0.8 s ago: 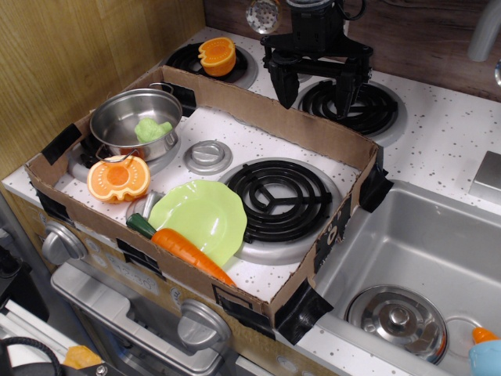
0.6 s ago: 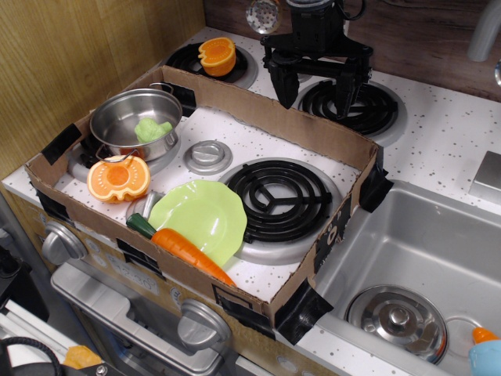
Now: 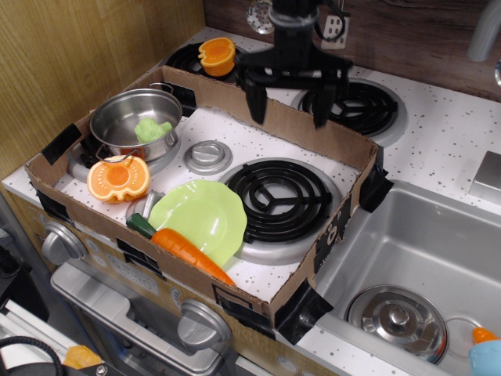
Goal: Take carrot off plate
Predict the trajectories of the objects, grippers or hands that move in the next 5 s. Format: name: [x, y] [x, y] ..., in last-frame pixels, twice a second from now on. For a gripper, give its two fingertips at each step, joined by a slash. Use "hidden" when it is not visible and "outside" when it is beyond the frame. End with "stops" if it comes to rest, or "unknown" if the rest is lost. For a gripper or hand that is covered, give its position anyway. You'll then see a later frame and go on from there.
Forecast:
orange toy carrot: [181, 248] [181, 248] [181, 248] [181, 248] [181, 248] [188, 248] [189, 241] [186, 236] [213, 187] [258, 143] [287, 124]
light green plate: [198, 224] [198, 224] [198, 224] [198, 224] [198, 224] [201, 219] [202, 218] [204, 215] [204, 220] stops
black robot gripper: [258, 123]/[319, 128] [237, 137]/[297, 127] [211, 174]/[265, 153] [186, 211]/[234, 179] [168, 237]/[212, 199] [166, 249]/[210, 212] [167, 250]/[201, 219] [164, 246]/[193, 221] [188, 195]/[215, 173] [232, 150]/[256, 129] [264, 132]/[283, 111]

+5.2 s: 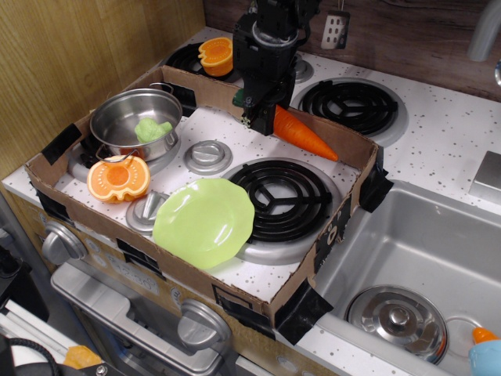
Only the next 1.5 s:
orange toy carrot: [287, 125] [278, 129] [256, 131] [256, 131]
black robot gripper: [265, 135]/[281, 114] [256, 139]/[275, 116] [229, 143]/[261, 114] [241, 127]/[278, 100]

